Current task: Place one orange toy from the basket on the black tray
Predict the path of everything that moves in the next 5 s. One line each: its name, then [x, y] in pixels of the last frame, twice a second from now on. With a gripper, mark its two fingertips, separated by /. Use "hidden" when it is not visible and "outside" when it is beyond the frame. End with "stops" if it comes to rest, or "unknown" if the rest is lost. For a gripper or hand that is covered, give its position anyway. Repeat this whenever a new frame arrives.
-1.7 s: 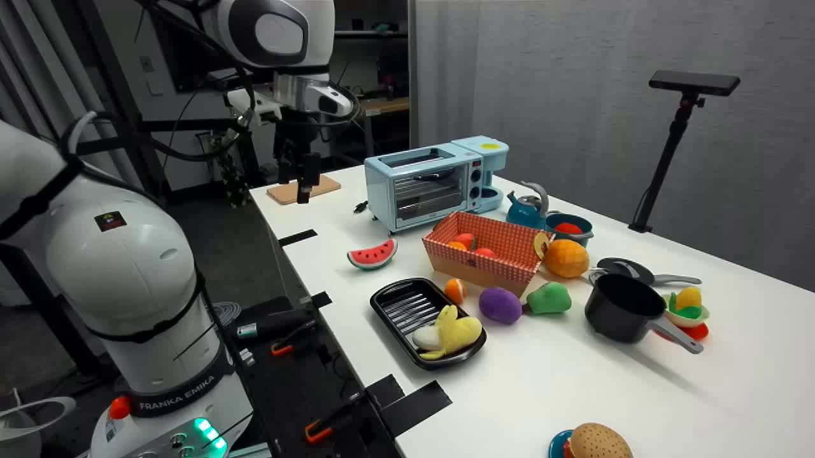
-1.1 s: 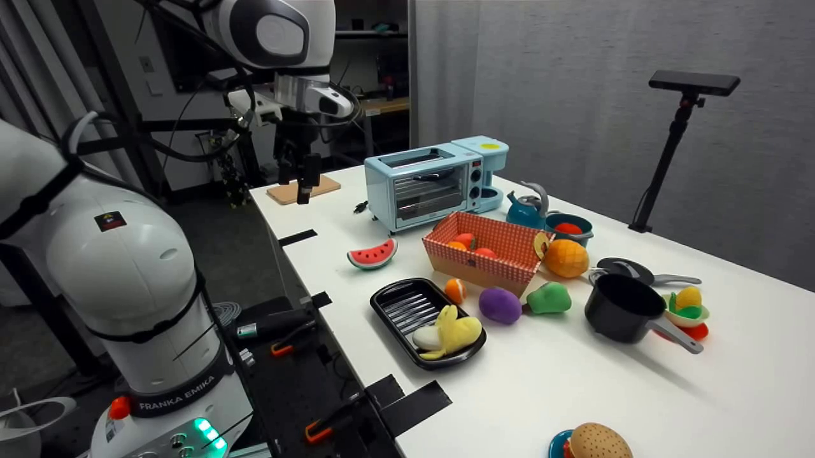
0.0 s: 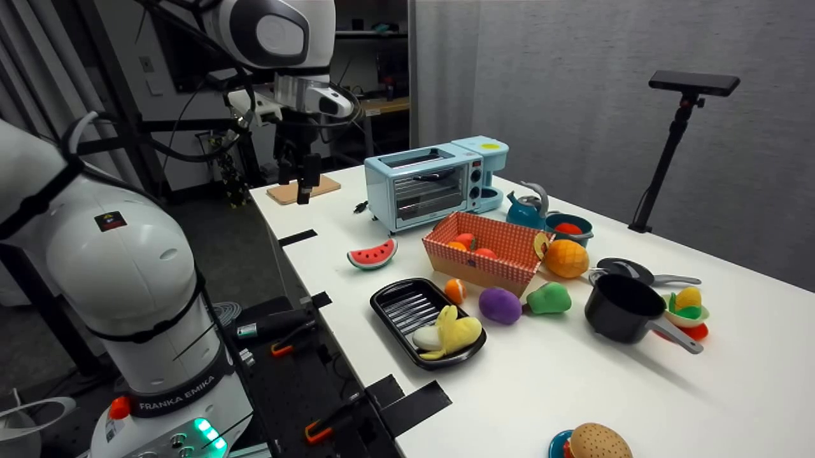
gripper: [304, 202]/[286, 185] [308, 203]/[290, 185] [338, 198]/[320, 183] [366, 194]/[349, 180] [390, 188]/[374, 174] [397, 184]/[384, 168] [402, 179]/[390, 163] [404, 179]/[391, 163] [421, 181]/[409, 164] [441, 181]/[428, 164] [460, 184]/[445, 170]

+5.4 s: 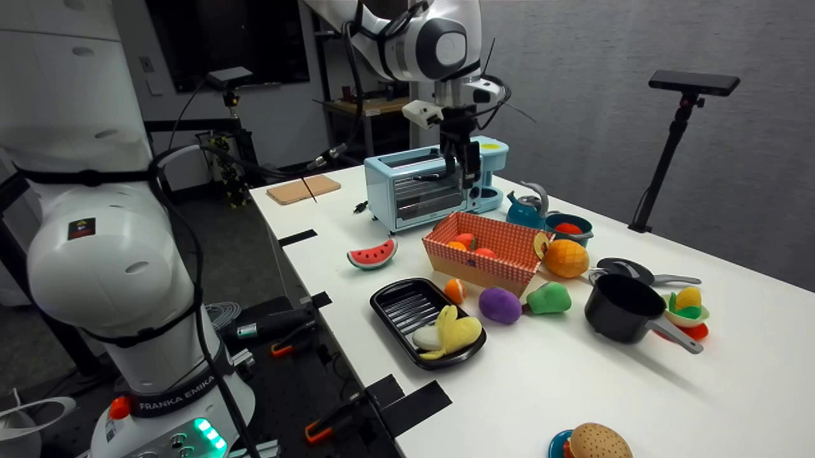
gripper: [468, 187]/[452, 174] [474, 192]/[458, 180] [475, 198]/[459, 186] [477, 204]/[461, 191] [480, 200]/[464, 187] [480, 201]/[463, 188] [485, 206]/[468, 193] [494, 233]/[479, 218] [493, 247]/[478, 233] [484, 257]/[469, 244] [487, 257]/[472, 244]

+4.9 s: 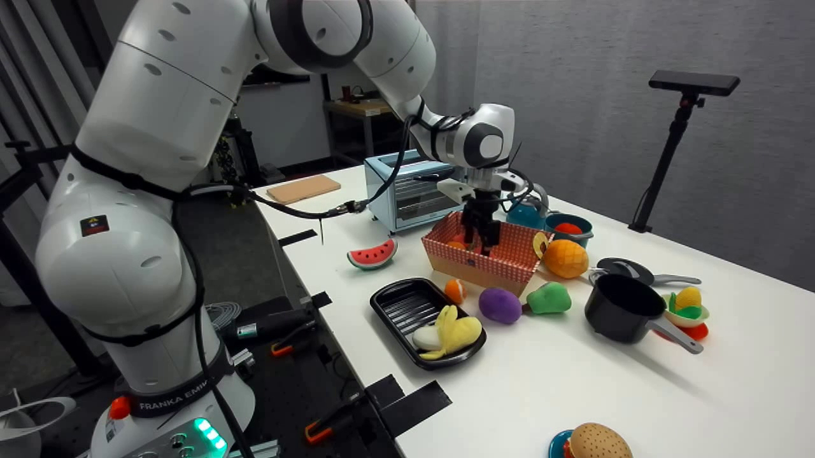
red plush strawberry: [485, 258] [484, 256] [484, 256] [483, 255] [483, 254] [481, 254] [480, 250] [473, 239] [459, 238] [447, 238] [440, 251]
gripper: [484, 258]/[469, 244] [499, 254]/[483, 240] [505, 255]/[489, 241] [492, 265]/[476, 251] [490, 267]/[475, 253] [487, 264]/[478, 256] [485, 259]/[482, 256] [478, 249]/[474, 246] [464, 247]/[461, 243] [454, 246]/[450, 243] [449, 252]/[445, 249]

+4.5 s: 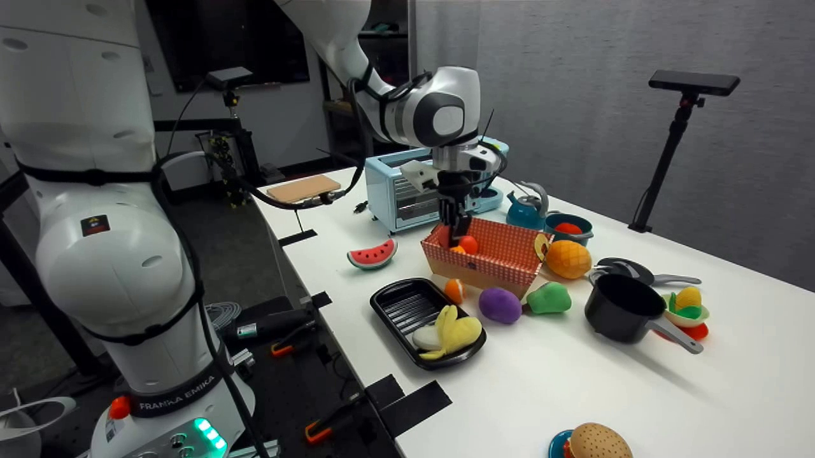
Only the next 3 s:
red plush strawberry: [447, 237] [440, 250] [434, 264] [426, 273] [420, 288] [418, 296] [417, 301]
gripper: [454, 246]/[451, 243] [449, 252]/[446, 248] [442, 272]/[438, 267] [432, 289]/[423, 274] stops

